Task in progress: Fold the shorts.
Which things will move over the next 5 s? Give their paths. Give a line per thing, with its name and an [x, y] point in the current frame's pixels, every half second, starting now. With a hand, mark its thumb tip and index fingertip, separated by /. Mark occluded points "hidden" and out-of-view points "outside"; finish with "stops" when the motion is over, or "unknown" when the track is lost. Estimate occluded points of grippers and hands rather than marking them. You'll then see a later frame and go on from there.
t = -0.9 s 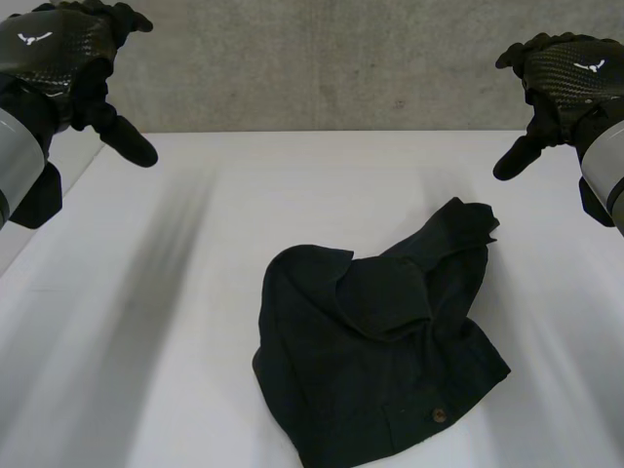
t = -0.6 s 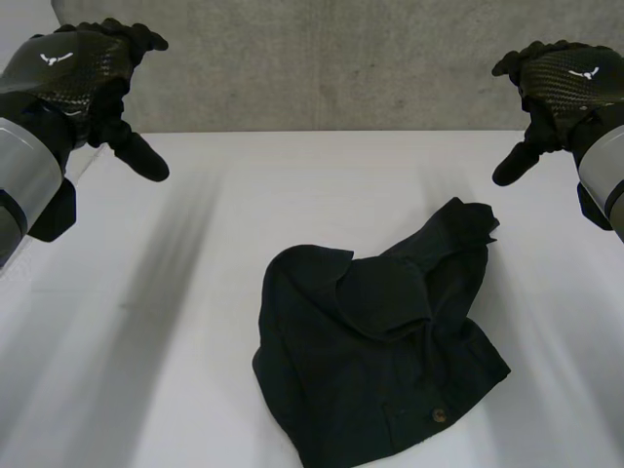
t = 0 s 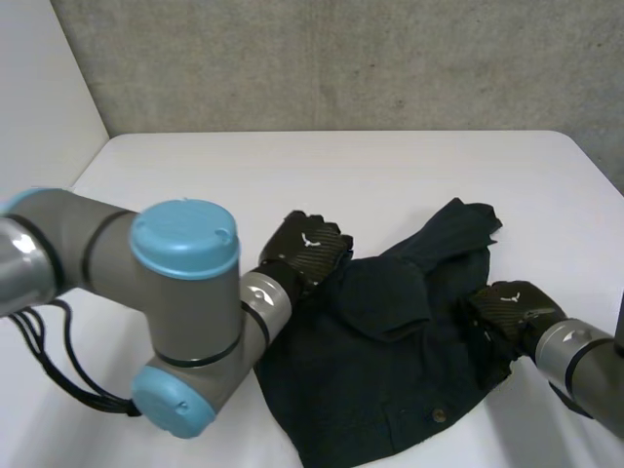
dark green shorts: [375, 336] [362, 279] [355, 280] [347, 281] [344, 279] [346, 274] [333, 193] [321, 222] [302, 166] [293, 124] [297, 178]
left robot hand: [333, 272]/[347, 253] [223, 228]/[227, 203] [218, 268]/[225, 243] [214, 309]/[223, 284] [217, 320]/[226, 296] [216, 305]/[226, 282] [120, 147]/[126, 116] [148, 134]/[156, 106] [158, 106]/[163, 78] [155, 80]/[159, 48] [187, 113]/[194, 77]
right robot hand: [474, 332]/[464, 304] [484, 216]/[474, 190] [463, 265]/[452, 239] [442, 314]/[430, 288] [436, 323]/[425, 298] [441, 315]/[431, 290] [510, 166]/[490, 135] [468, 151]/[449, 119] [433, 113]/[416, 78] [422, 113]/[403, 73] [396, 214]/[380, 168]

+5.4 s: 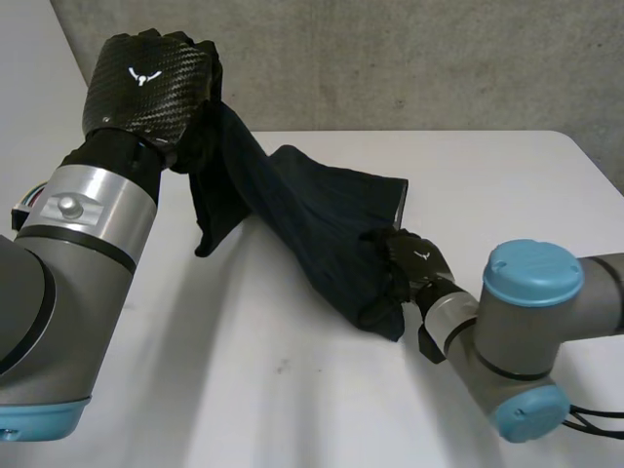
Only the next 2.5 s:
dark green shorts: [300, 217] [297, 215] [298, 216] [316, 254] [356, 301] [374, 253]
left robot hand: [210, 137]/[218, 97] [206, 132]/[215, 95] [198, 157]/[205, 122] [178, 294]/[183, 264] [204, 321]/[216, 290] [259, 177]/[269, 154]
right robot hand: [378, 287]/[363, 237] [379, 288]/[368, 247] [391, 283]/[385, 250] [436, 288]/[423, 259] [476, 332]/[461, 306] [472, 220]/[460, 198]

